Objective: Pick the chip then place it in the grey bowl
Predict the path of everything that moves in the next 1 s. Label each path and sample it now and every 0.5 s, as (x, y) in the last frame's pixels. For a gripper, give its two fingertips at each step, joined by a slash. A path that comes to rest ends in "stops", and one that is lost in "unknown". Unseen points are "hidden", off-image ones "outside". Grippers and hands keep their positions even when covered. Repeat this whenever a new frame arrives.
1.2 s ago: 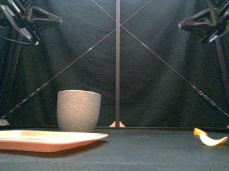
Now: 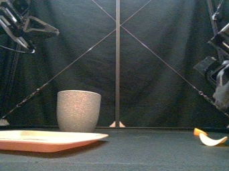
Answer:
right gripper: (195, 68)/(215, 97) (202, 94)/(226, 116) (203, 108)/(228, 126)

